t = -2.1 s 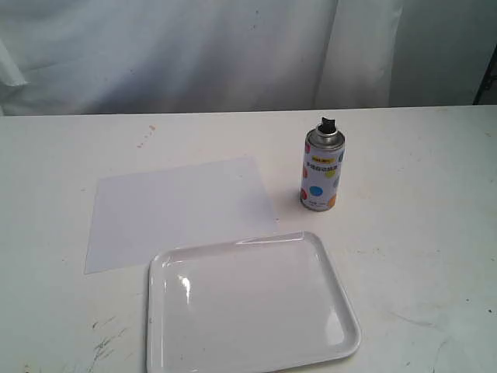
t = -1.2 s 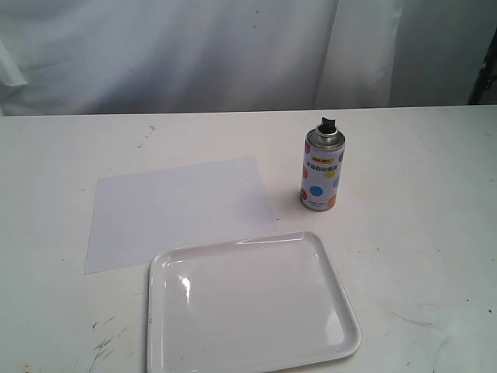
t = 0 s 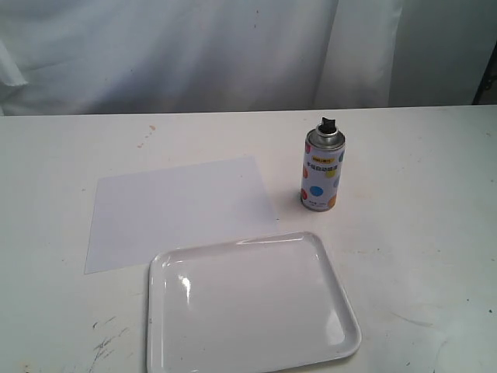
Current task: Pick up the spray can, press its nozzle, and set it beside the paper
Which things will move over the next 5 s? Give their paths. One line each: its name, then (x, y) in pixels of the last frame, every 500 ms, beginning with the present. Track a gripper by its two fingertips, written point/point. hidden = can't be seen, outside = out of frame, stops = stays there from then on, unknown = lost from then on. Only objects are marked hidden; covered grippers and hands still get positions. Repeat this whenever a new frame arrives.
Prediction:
spray can with colored dots: (322, 167) (322, 167) (322, 167) (322, 167) (322, 167) (322, 167) (322, 167) (322, 167) (317, 159) (304, 138) (281, 128)
robot's right gripper: outside (451, 109)/(451, 109) (391, 163)/(391, 163) (387, 167)/(387, 167) (342, 176)/(388, 164) (317, 174)/(360, 158) (300, 179)/(339, 161) (299, 181)/(331, 167) (296, 169)/(325, 156) (295, 159)/(325, 145) (252, 130)/(284, 108)

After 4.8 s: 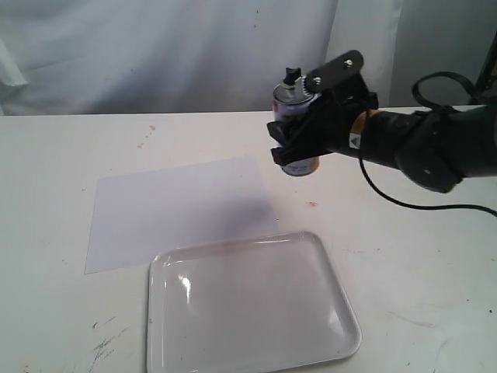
spray can with colored dots: (296, 125) (258, 131) (252, 138) hidden hidden hidden hidden hidden hidden hidden hidden
robot's left gripper: outside outside outside outside outside outside outside outside outside outside (63, 119)/(63, 119)
robot's right gripper: (272, 131)/(304, 112) (236, 136)/(267, 112) (231, 145)/(249, 109) (230, 146)/(246, 109) (226, 146)/(244, 110) (224, 157)/(241, 122) (220, 167)/(236, 132) (218, 167)/(235, 133) (217, 169)/(232, 134) (216, 170)/(229, 134) (216, 174)/(227, 138)

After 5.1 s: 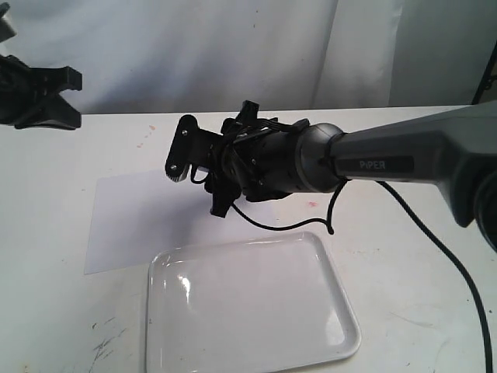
spray can with colored dots: hidden hidden hidden hidden hidden hidden hidden hidden (248, 117) (256, 156) (256, 218)
robot's left gripper: (82, 120)/(82, 120) (139, 124)/(139, 124) (165, 132)/(165, 132) (184, 141)/(184, 141) (186, 149)/(186, 149) (198, 157)/(198, 157) (188, 160)/(188, 160) (134, 128)/(134, 128) (43, 123)/(43, 123) outside outside
robot's right gripper: (217, 175)/(228, 138) (218, 175)/(228, 139) (220, 175)/(231, 138) (229, 185)/(238, 150) (226, 176)/(236, 141) (227, 177)/(238, 142) (227, 178)/(238, 142) (228, 151)/(249, 118) (225, 121)/(258, 97) (235, 129)/(274, 114) (237, 212)/(272, 193)

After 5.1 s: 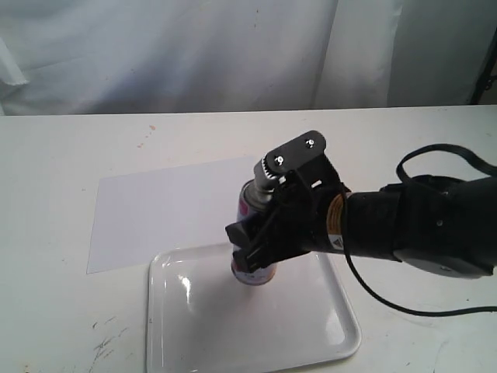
spray can with colored dots: (256, 230) (261, 250) (263, 260) (265, 262) stops
robot's right gripper: (233, 228)/(267, 205) (234, 258)/(265, 227) (236, 263)/(267, 232) (226, 266)/(271, 224) (220, 189)/(275, 147) (354, 87)/(354, 87) outside outside outside outside outside

